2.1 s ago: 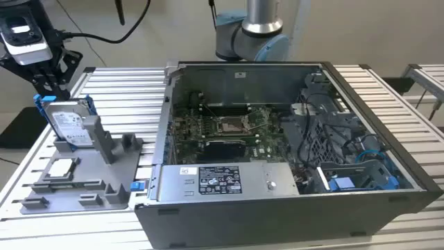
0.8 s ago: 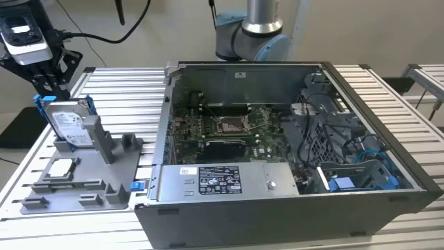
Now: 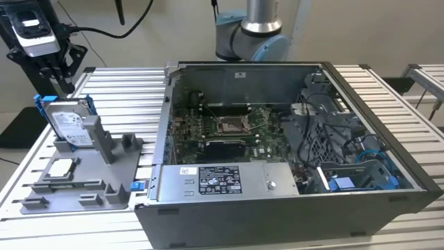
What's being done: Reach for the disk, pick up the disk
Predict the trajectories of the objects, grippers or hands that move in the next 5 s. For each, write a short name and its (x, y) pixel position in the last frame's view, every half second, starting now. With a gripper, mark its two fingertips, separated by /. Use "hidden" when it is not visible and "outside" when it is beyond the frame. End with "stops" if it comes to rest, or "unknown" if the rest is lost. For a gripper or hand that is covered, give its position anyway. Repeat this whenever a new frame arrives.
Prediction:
gripper: (76, 98)/(76, 98) (73, 92)/(73, 92) (63, 90)/(63, 90) (53, 91)/(53, 91) (49, 95)/(49, 95) (47, 98)/(47, 98) stops

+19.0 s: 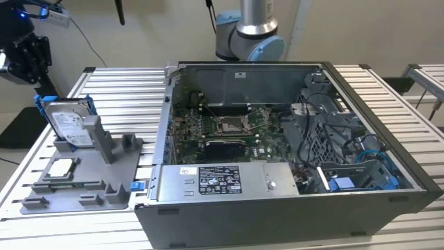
gripper: (52, 98)/(52, 98) (52, 98)/(52, 98) (53, 100)/(53, 100) (55, 103)/(55, 103) (56, 106)/(56, 106) (57, 108)/(57, 108) (59, 111)/(59, 111) (60, 114)/(60, 114) (62, 117)/(62, 117) (63, 119)/(63, 119) (65, 122)/(65, 122)

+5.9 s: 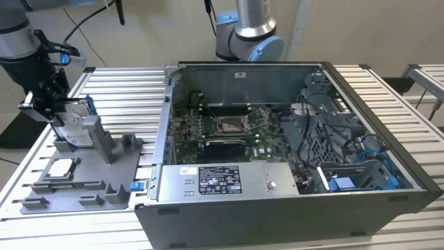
gripper: (67, 123)/(67, 123) (67, 124)/(67, 124) (67, 125)/(67, 125) (68, 126)/(68, 126) (68, 125)/(68, 125) (68, 125)/(68, 125) (68, 125)/(68, 125) (69, 119)/(65, 129) (71, 108)/(60, 136) stops

